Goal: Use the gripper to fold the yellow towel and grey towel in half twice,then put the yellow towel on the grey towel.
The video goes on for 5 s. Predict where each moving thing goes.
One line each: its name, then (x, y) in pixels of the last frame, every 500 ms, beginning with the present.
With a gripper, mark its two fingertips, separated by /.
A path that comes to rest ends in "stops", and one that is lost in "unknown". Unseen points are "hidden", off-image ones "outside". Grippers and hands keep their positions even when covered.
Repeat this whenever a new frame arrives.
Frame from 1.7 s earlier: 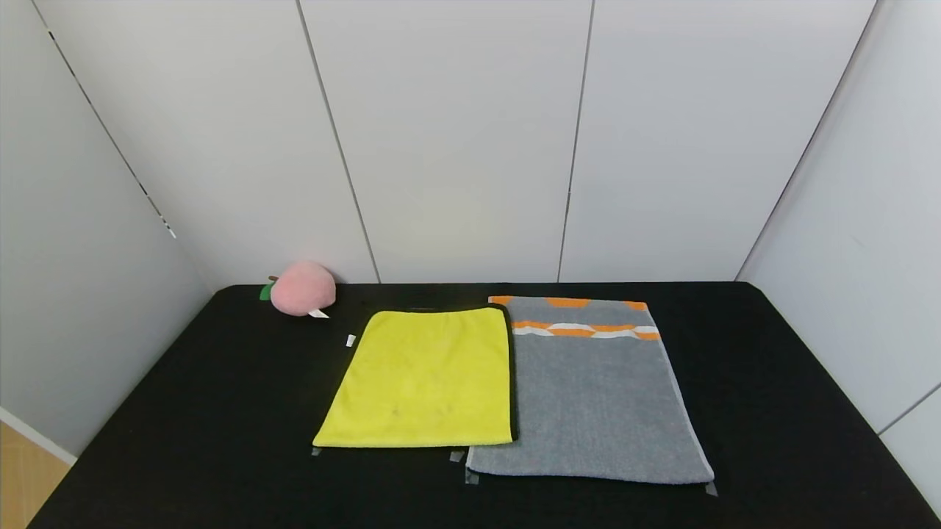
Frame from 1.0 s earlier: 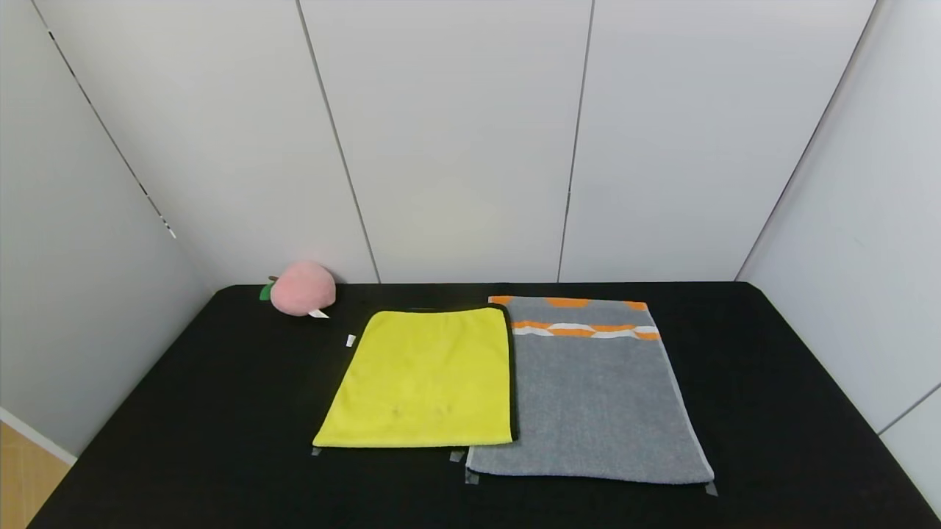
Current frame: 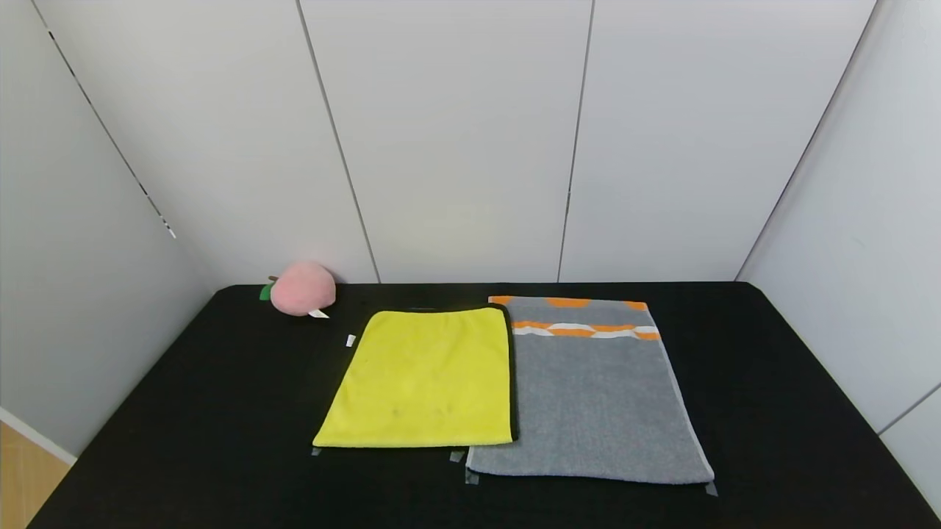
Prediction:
robot's left gripper: outside outside/(106, 481) (103, 372)/(189, 430) (188, 367)/(251, 426) (235, 378)/(282, 433) (276, 390)/(317, 437) (293, 411)/(331, 452) (304, 413)/(341, 452) (308, 418)/(343, 454) (321, 429)/(332, 440) (326, 430)/(328, 433)
robot's right gripper: outside (911, 361)/outside (760, 342)/(822, 312) (648, 359)/(705, 321) (565, 376)/(620, 334) (525, 394)/(577, 352) (517, 411)/(568, 367) (516, 418)/(566, 376) (514, 419)/(564, 376) (512, 421)/(562, 378) (508, 425)/(557, 381)

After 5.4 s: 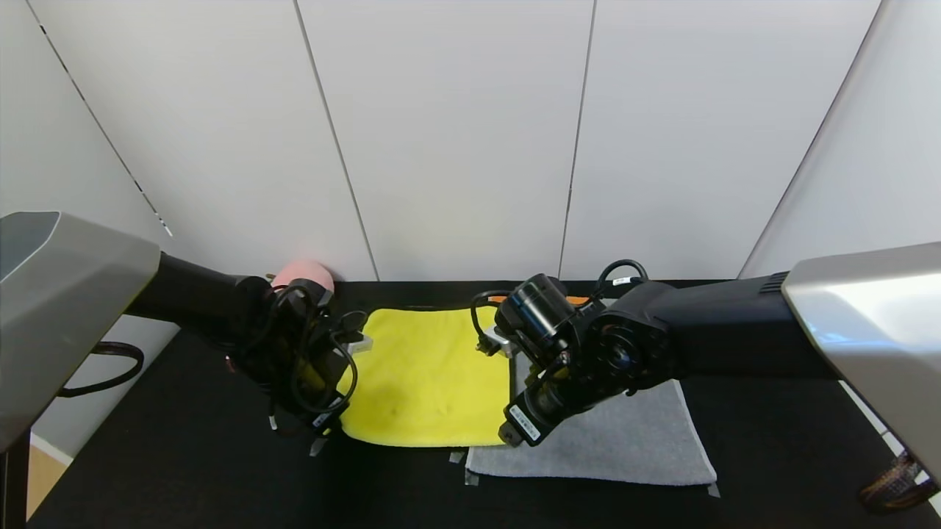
robot's left gripper: (331, 422)/(333, 424) (327, 412)/(330, 413) (327, 403)/(329, 404) (328, 395)/(330, 397) (329, 393)/(331, 394) (329, 393)/(331, 394) (329, 393)/(331, 394) (329, 393)/(331, 394) (324, 399)/(327, 400) (311, 417)/(314, 418) (293, 433)/(295, 435)
robot's right gripper: (507, 434)/(555, 389) (507, 439)/(554, 393) (502, 438)/(551, 394) (497, 447)/(545, 402) (496, 447)/(543, 402) (491, 440)/(539, 398) (495, 430)/(533, 399) (511, 417)/(514, 415) (506, 417)/(509, 414) (508, 425)/(511, 423) (511, 445)/(514, 442)

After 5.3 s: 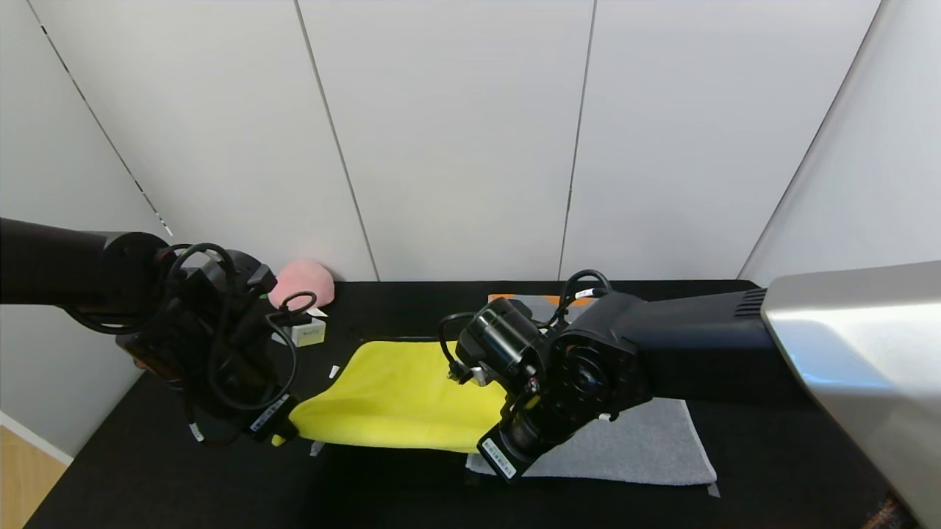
yellow towel: (412, 400) (414, 382) (416, 375) (420, 371) (422, 369) stops
robot's left gripper: (284, 432)/(286, 433) (288, 397)/(291, 398) (304, 374)/(307, 376) (328, 353)/(331, 354) (339, 350)/(342, 350) (342, 344)/(345, 345) (329, 342)/(361, 345) (322, 335)/(367, 338) (318, 335)/(368, 338) (314, 338)/(367, 342) (312, 342)/(366, 347)
robot's right gripper: (513, 446)/(516, 443) (502, 397)/(506, 395) (497, 365)/(500, 363) (502, 350)/(505, 348) (501, 348)/(504, 346) (499, 348)/(503, 347) (488, 354)/(515, 343) (484, 349)/(527, 334) (484, 351)/(534, 335) (484, 353)/(538, 340) (480, 365)/(534, 355)

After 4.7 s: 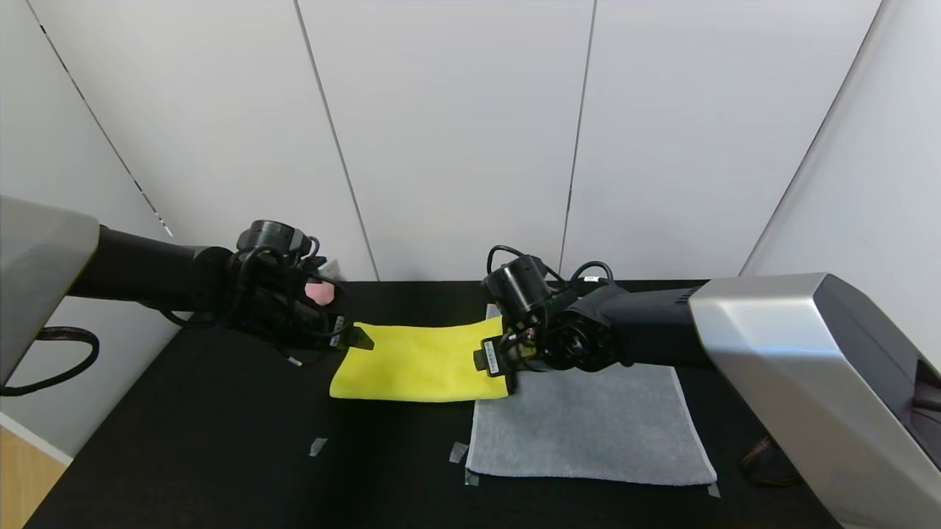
robot's left gripper: (314, 341)/(367, 345) (309, 340)/(363, 344) (307, 340)/(362, 344) (305, 342)/(361, 346) (305, 342)/(361, 346) (305, 341)/(361, 346) (302, 337)/(358, 342) (301, 336)/(357, 340) (294, 338)/(352, 342) (277, 346)/(338, 351) (272, 356)/(333, 361)
robot's right gripper: (482, 358)/(536, 346) (477, 367)/(532, 360) (471, 367)/(526, 369) (465, 368)/(519, 372) (478, 373)/(508, 376) (491, 372)/(495, 372) (507, 365)/(511, 365) (516, 353)/(520, 352) (477, 335)/(482, 335) (433, 343)/(438, 342) (415, 361)/(420, 360)

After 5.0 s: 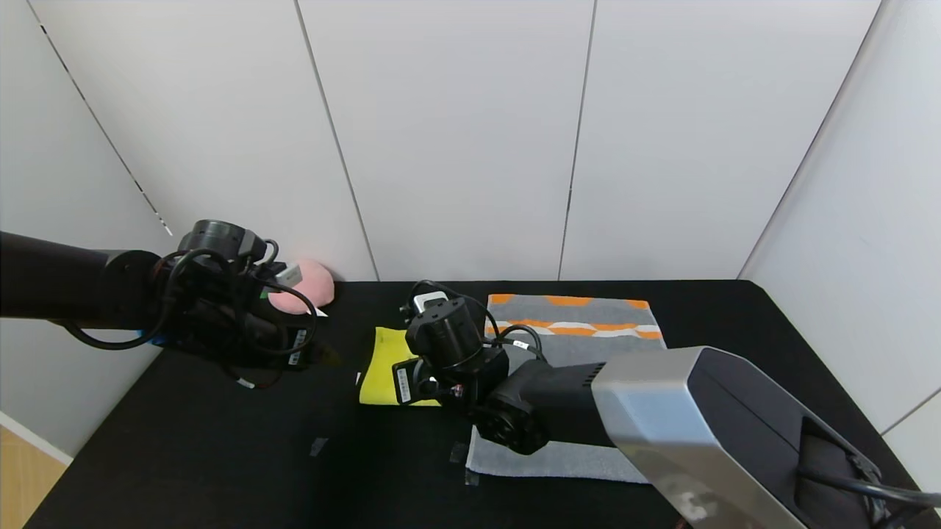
robot's left gripper: (272, 356)/(333, 361) (270, 357)/(332, 362) (273, 349)/(336, 354) (294, 342)/(356, 349) (342, 344)/(404, 361) (401, 365)/(462, 398) (437, 397)/(496, 444) (450, 416)/(503, 470) (448, 426)/(498, 479) (452, 435)/(499, 489) (461, 432)/(508, 484)
robot's right gripper: (415, 361)/(420, 360) (392, 361)/(421, 353) (377, 355)/(426, 345) (411, 357)/(469, 345) (500, 354)/(557, 339) (599, 375)/(655, 353) (660, 400)/(713, 371) (690, 441)/(738, 406) (693, 471)/(738, 434) (689, 485)/(733, 447) (682, 479)/(727, 443)

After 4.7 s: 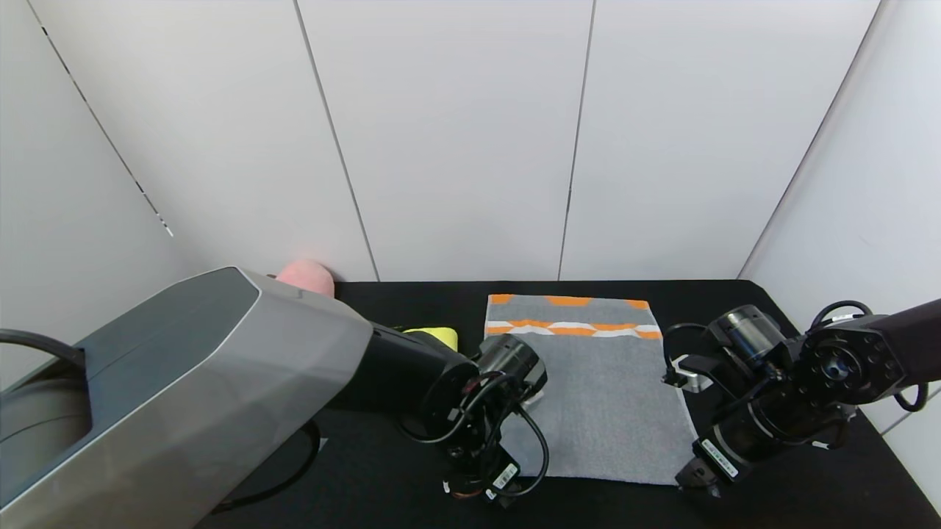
robot's left gripper: (456, 435)/(503, 489) (462, 431)/(509, 483) (461, 431)/(508, 481) (463, 426)/(510, 475) (465, 423)/(512, 470) (465, 424)/(512, 470) (469, 430)/(505, 466) (483, 444)/(486, 447) (486, 442)/(489, 445) (483, 452)/(486, 456) (474, 470)/(477, 473)
robot's right gripper: (683, 479)/(728, 442) (680, 476)/(724, 441) (676, 487)/(719, 449) (671, 490)/(713, 451) (667, 488)/(709, 450) (666, 486)/(708, 448) (672, 480)/(701, 454) (683, 465)/(686, 462) (684, 462)/(687, 459) (691, 467)/(694, 464) (712, 481)/(715, 478)

